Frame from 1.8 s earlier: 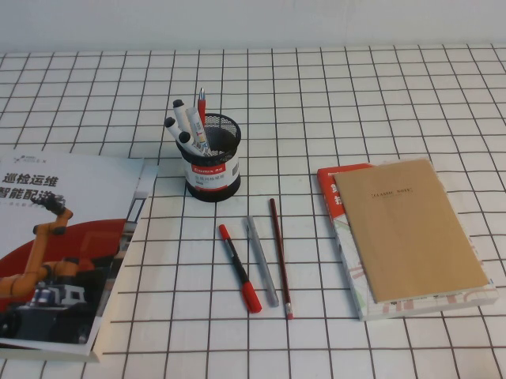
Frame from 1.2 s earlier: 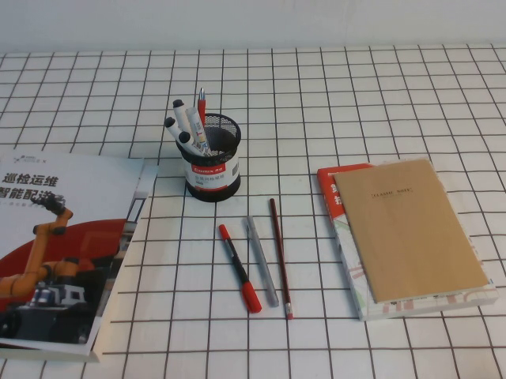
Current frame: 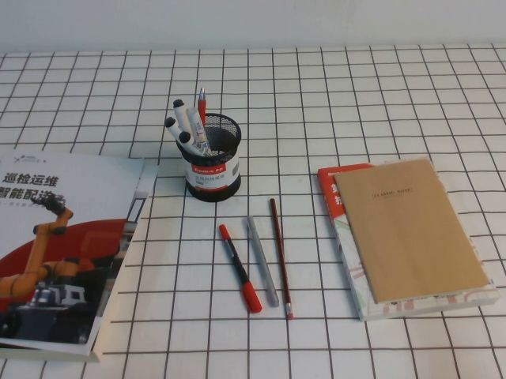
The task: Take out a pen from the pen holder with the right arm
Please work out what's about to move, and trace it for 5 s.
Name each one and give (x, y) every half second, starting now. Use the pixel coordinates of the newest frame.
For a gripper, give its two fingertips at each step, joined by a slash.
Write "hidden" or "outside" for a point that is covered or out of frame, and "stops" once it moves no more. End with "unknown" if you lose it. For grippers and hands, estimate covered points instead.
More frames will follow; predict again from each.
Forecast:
white marker with black cap: (201, 161) (201, 161) (201, 161) (201, 161) (201, 161) (201, 161) (201, 161) (201, 161) (201, 156) (202, 133) (240, 171)
black robot gripper: outside outside outside outside outside (173, 163)/(196, 138) (174, 155)/(194, 133) (176, 147)/(193, 128) (177, 139)/(192, 127) (175, 111)/(191, 97) (216, 139)/(232, 129)

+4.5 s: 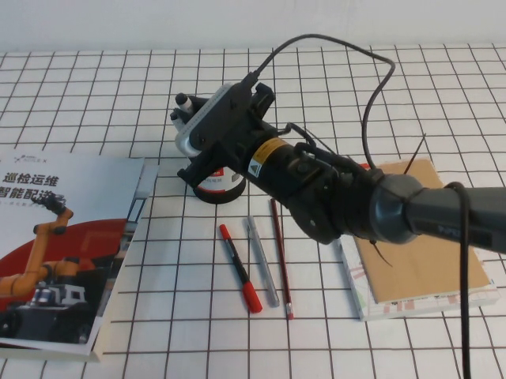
white marker with black cap: (202, 133) (240, 171) (278, 209) (264, 259) (254, 267) stops
black robot gripper: (175, 111)/(191, 97) (216, 139)/(232, 129) (257, 167)/(274, 162) (245, 218)/(262, 214) (232, 233)/(250, 226) (230, 224)/(251, 216) (229, 212)/(256, 202) (229, 205)/(259, 194) outside outside outside

